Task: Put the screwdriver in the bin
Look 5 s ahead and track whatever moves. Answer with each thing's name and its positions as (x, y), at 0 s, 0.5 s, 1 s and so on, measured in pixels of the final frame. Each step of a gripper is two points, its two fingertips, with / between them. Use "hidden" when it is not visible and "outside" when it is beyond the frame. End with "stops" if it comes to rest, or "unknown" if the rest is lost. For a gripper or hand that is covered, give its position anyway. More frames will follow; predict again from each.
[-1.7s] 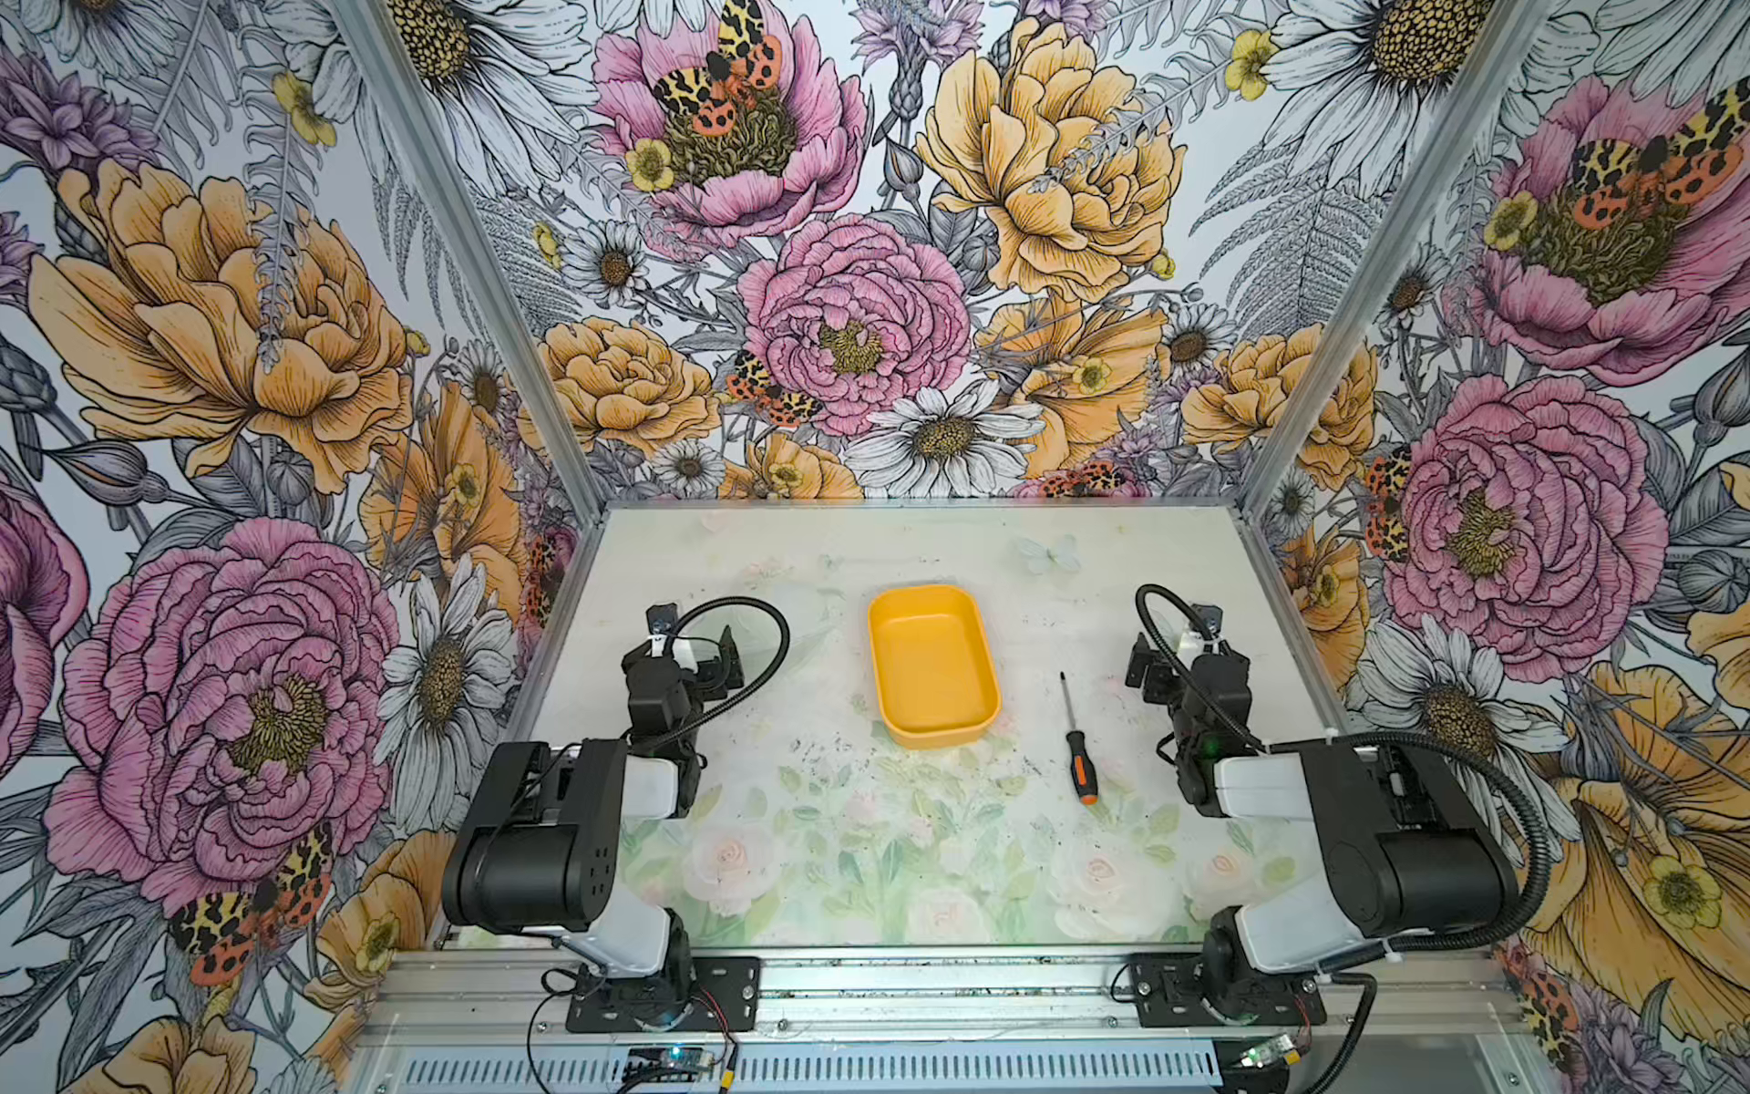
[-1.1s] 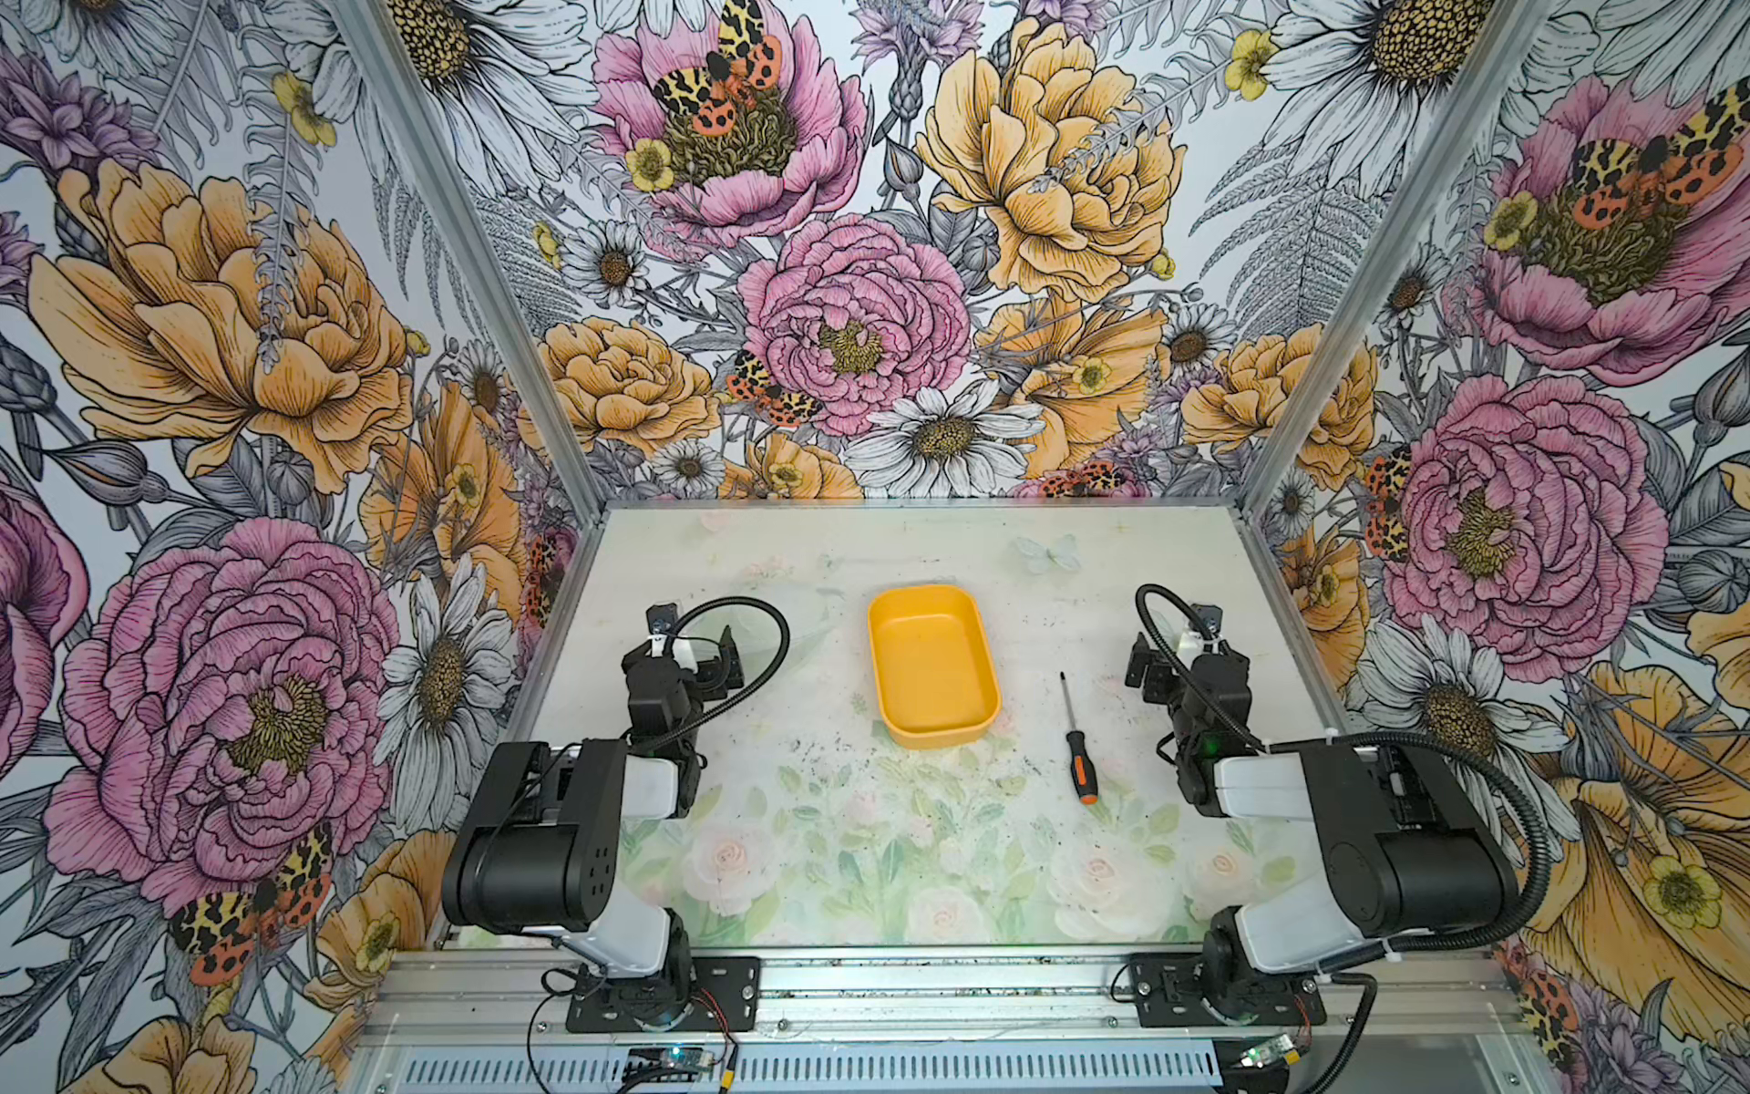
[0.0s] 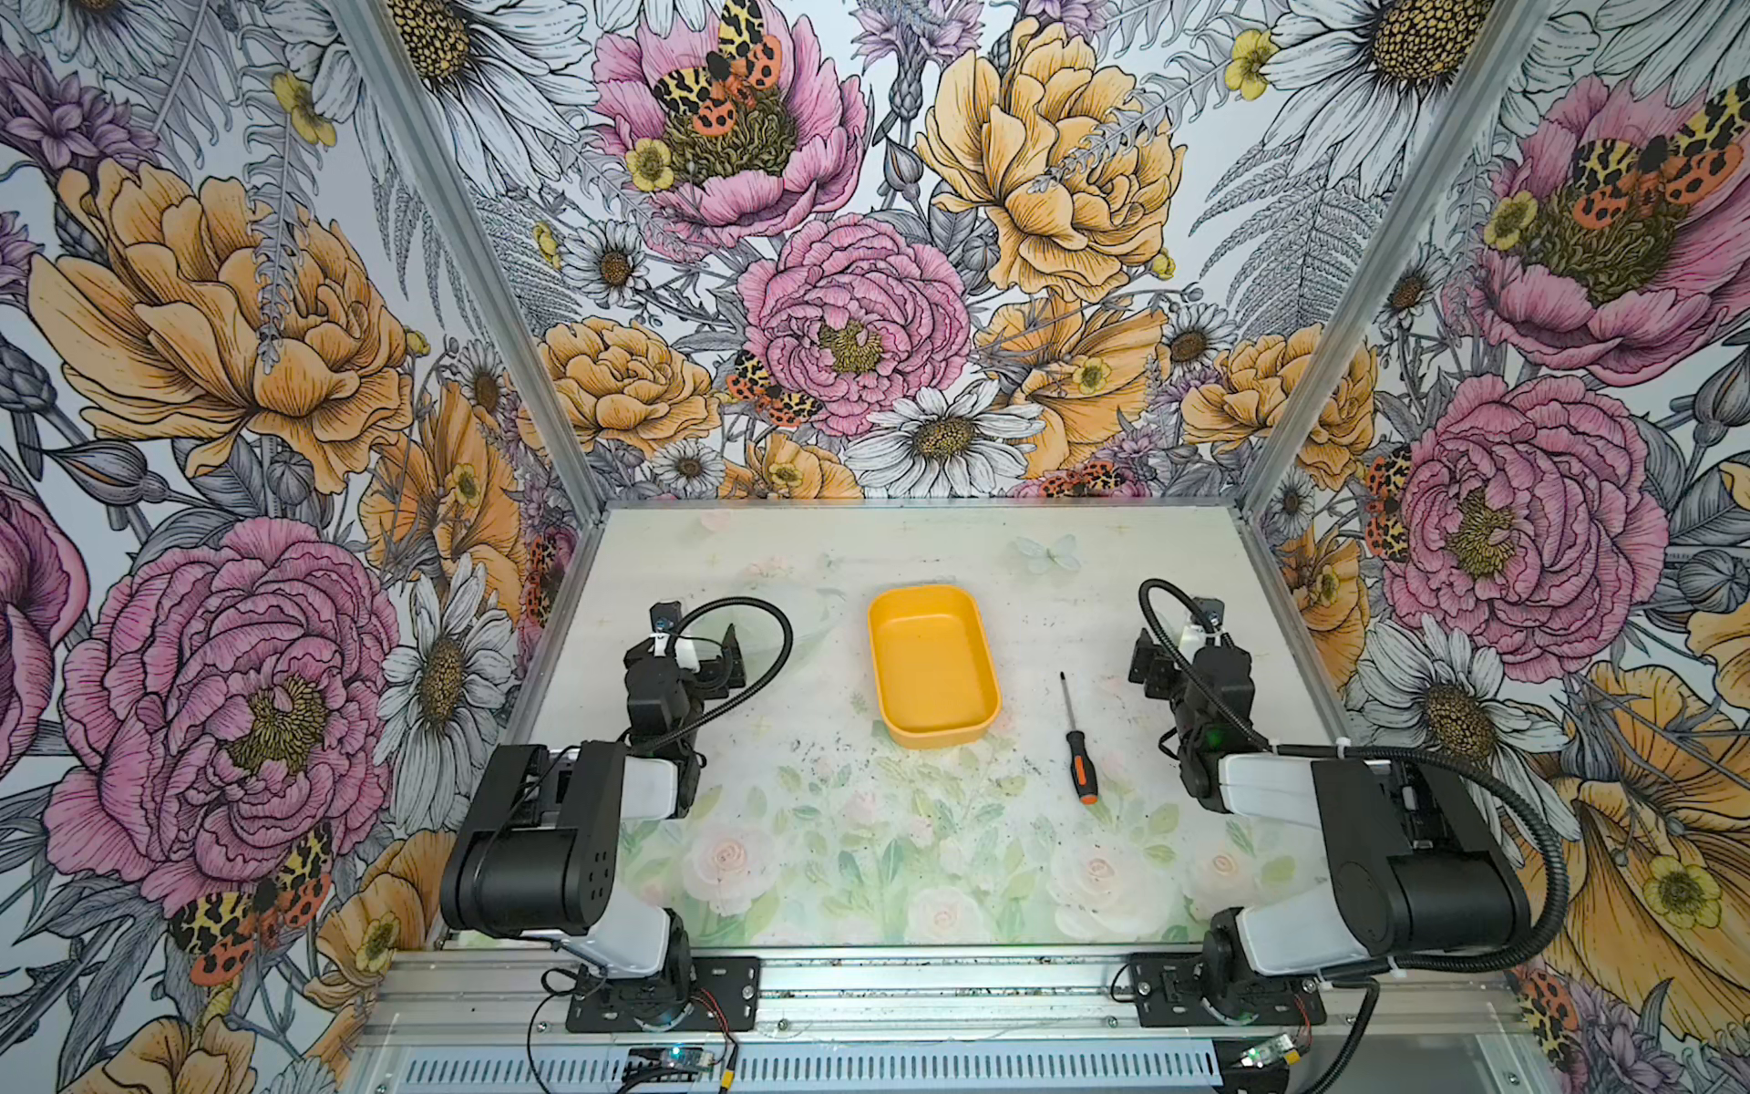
black and orange screwdriver: (1077, 744) (1077, 744) (1077, 744) (1077, 744) (1077, 744) (1077, 744) (1070, 717) (1019, 638) (959, 617) hidden hidden
left gripper: (730, 626)/(667, 626) (785, 642)/(730, 638) (819, 666)/(771, 660) (824, 699)/(777, 690) stops
right gripper: (1140, 632)/(1203, 632) (1096, 652)/(1148, 647) (1066, 693)/(1111, 683) (1061, 754)/(1101, 741) (1062, 772)/(1098, 762) (1069, 774)/(1091, 769) (1063, 747)/(1085, 741) (1013, 668)/(1035, 663) (954, 648)/(976, 643) (932, 674)/(954, 669) (929, 685)/(950, 679)

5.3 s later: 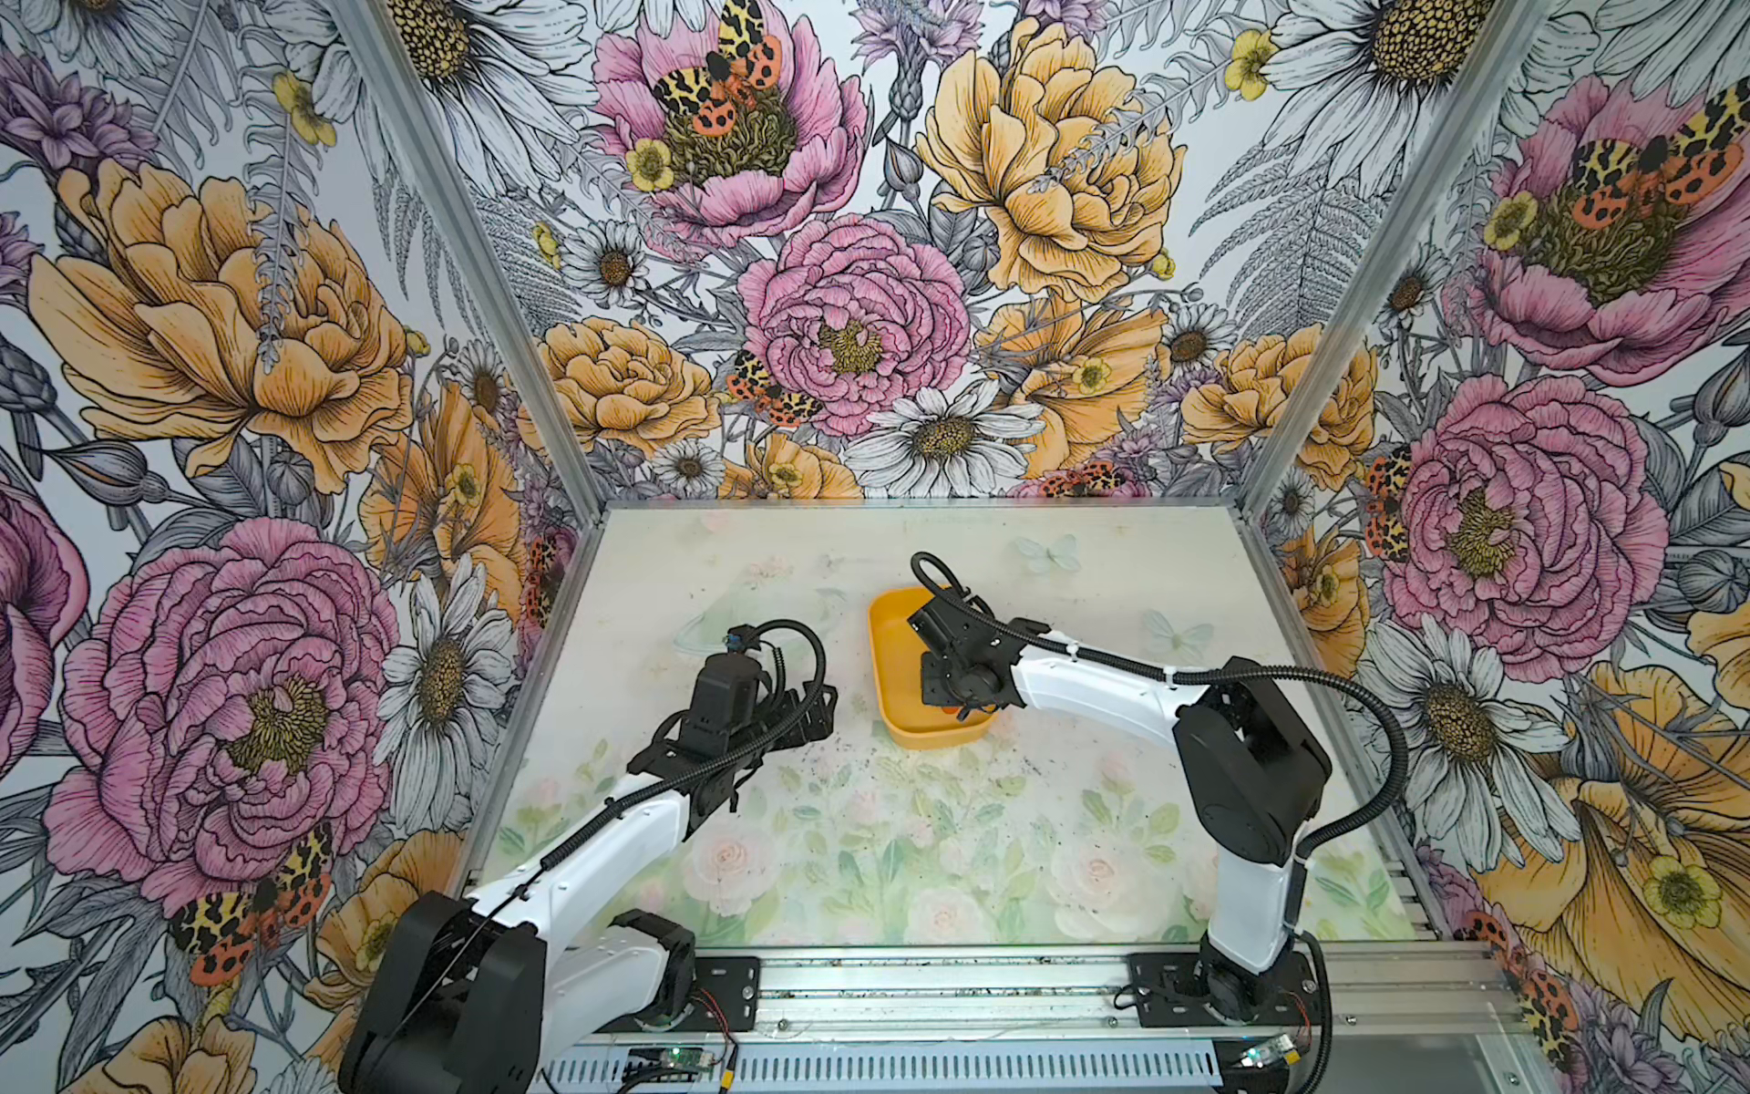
left gripper: (834, 692)/(785, 684) (834, 692)/(785, 684) (834, 692)/(785, 684) (834, 692)/(785, 684) (834, 684)/(785, 676) (828, 665)/(779, 659) (783, 625)/(724, 622) (738, 629)/(675, 629) (739, 630)/(676, 630) (744, 635)/(681, 635) (727, 624)/(664, 624)
right gripper: (927, 686)/(949, 681) (924, 689)/(946, 684) (922, 693)/(944, 687) (922, 695)/(946, 689) (919, 678)/(962, 670) (943, 667)/(987, 654) (1037, 670)/(1082, 657) (1081, 658)/(1130, 650) (1105, 666)/(1157, 661) (1124, 659)/(1181, 656) (1146, 640)/(1206, 640)

